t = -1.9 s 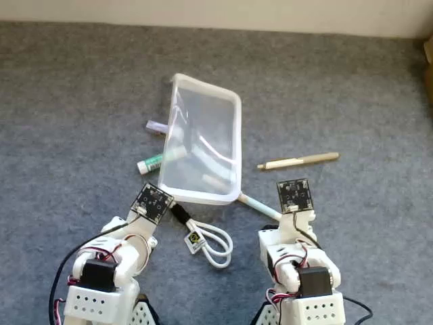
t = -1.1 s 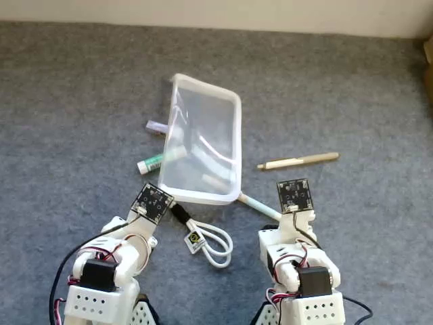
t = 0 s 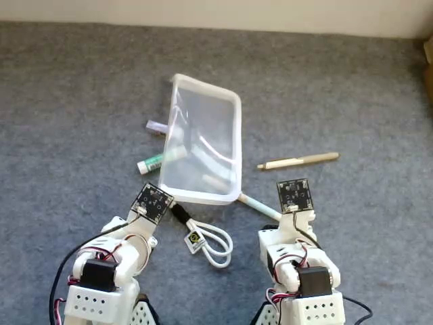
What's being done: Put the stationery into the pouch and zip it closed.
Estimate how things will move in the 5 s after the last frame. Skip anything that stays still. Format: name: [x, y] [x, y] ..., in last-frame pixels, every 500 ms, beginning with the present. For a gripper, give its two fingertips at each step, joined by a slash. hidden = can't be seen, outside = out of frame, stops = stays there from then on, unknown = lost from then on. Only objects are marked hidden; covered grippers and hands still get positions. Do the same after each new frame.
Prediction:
left gripper: [142, 248]/[136, 244] [142, 248]/[136, 244] [142, 248]/[136, 244] [142, 247]/[136, 244] [138, 245]/[132, 244] [126, 243]/[119, 243] [121, 240]/[114, 241] [116, 233]/[109, 233] [110, 224]/[103, 225] stops
right gripper: [272, 234]/[278, 233] [272, 234]/[278, 233] [272, 234]/[278, 233] [272, 234]/[278, 233] [272, 233]/[278, 232] [271, 230]/[277, 229] [264, 212]/[270, 209] [244, 208]/[251, 204] [214, 217]/[226, 209] [187, 231]/[208, 216] [188, 234]/[209, 219]

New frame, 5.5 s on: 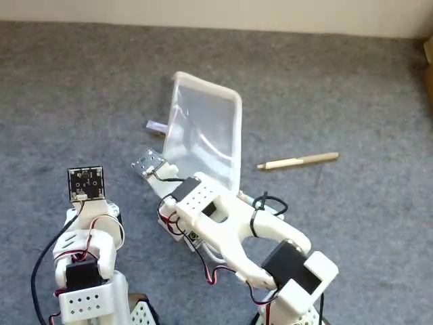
translucent mesh zipper pouch: [202, 138] [204, 137] [207, 135] [209, 134] [212, 130] [214, 132] [215, 135] [211, 141] [211, 144] stops
left gripper: [110, 224]/[103, 225] [111, 219]/[102, 220] [112, 214]/[102, 214] [115, 207]/[102, 207] [136, 187]/[103, 187] [148, 189]/[111, 184] [161, 187]/[122, 181] [171, 183]/[131, 177] [179, 181]/[138, 174] [178, 181]/[142, 174] [173, 181]/[143, 175]
right gripper: [189, 237]/[210, 222] [193, 228]/[208, 217] [195, 218]/[206, 211] [198, 209]/[204, 205] [199, 196]/[206, 192] [201, 196]/[209, 191] [203, 197]/[210, 192] [197, 205]/[204, 200] [196, 213]/[203, 207] [196, 215]/[204, 210] [195, 216]/[202, 211]

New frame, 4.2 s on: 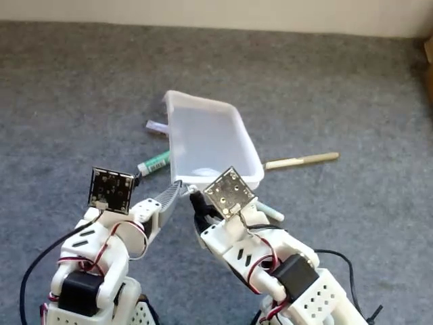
translucent mesh zipper pouch: [211, 144] [209, 143] [207, 143] [204, 142] [200, 143] [191, 141] [188, 141] [185, 141] [185, 141] [185, 145] [186, 151]
left gripper: [181, 181]/[141, 173] [176, 181]/[142, 174] [171, 181]/[144, 176] [166, 181]/[145, 177] [154, 180]/[146, 178] [145, 178]/[140, 177] [142, 178]/[137, 176] [138, 176]/[133, 175] stops
right gripper: [197, 215]/[204, 209] [196, 216]/[203, 210] [195, 216]/[202, 211] [194, 217]/[201, 212] [198, 213]/[206, 207] [215, 200]/[223, 194] [229, 194]/[237, 189] [244, 190]/[253, 186] [265, 185]/[274, 182] [264, 187]/[273, 183] [257, 191]/[266, 186]

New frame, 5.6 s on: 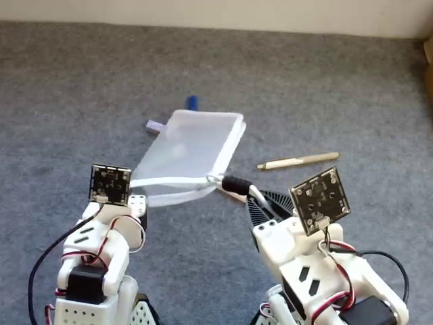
translucent mesh zipper pouch: [186, 158] [160, 154] [138, 151] [130, 153] [122, 154] [119, 156] stops
left gripper: [135, 177]/[129, 175] [112, 174]/[107, 173] [93, 172]/[87, 171] [83, 169]/[78, 169] [74, 167]/[69, 167] [71, 165]/[66, 166] stops
right gripper: [248, 196]/[258, 190] [260, 189]/[285, 180] [269, 183]/[305, 173] [264, 184]/[298, 173] [258, 185]/[290, 173] [272, 171]/[301, 169] [299, 148]/[323, 164] [308, 141]/[331, 162] [312, 139]/[335, 162] [316, 140]/[337, 164] [316, 139]/[336, 163]

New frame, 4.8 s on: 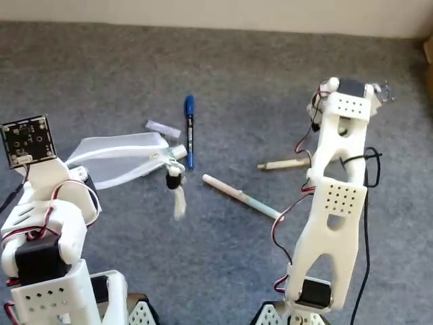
beige pen: [299, 161] [299, 161] [299, 161] [299, 161] [299, 161] [299, 161] [300, 156] [299, 150] [281, 156] [265, 160] [240, 165]
right gripper: [317, 143]/[336, 167] [316, 134]/[336, 158] [318, 143]/[337, 165] [320, 150]/[336, 170] [319, 154]/[333, 173] [320, 155]/[328, 167] [320, 146]/[325, 154] [315, 134]/[322, 142] [299, 135]/[307, 143] [281, 134]/[290, 141] [251, 136]/[261, 142]

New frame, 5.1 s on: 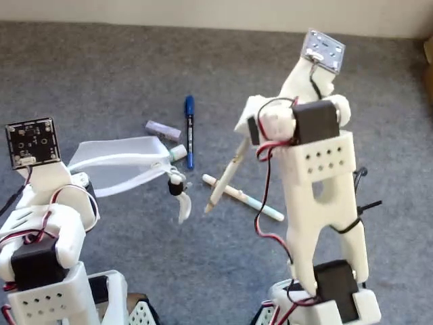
translucent mesh zipper pouch: [118, 164] [115, 163] [110, 154] [110, 154] [110, 154] [110, 154] [110, 154] [110, 154] [109, 156] stops
beige pen: [233, 166] [236, 152] [243, 127] [236, 127] [228, 137] [210, 116] [158, 136] [137, 127] hidden hidden hidden
left gripper: [71, 171]/[66, 172] [69, 166]/[63, 166] [66, 149]/[60, 150] [65, 148]/[60, 149] [65, 148]/[60, 149] [65, 148]/[60, 149] [65, 148]/[60, 149] [65, 148]/[60, 149] [65, 150]/[59, 151] stops
right gripper: [244, 137]/[254, 143] [240, 113]/[255, 117] [248, 92]/[265, 96] [241, 96]/[263, 98] [234, 112]/[258, 112] [216, 98]/[241, 99] [162, 121]/[185, 116] [139, 112]/[160, 108] [123, 123]/[145, 111] [117, 144]/[138, 123] [113, 156]/[133, 131]

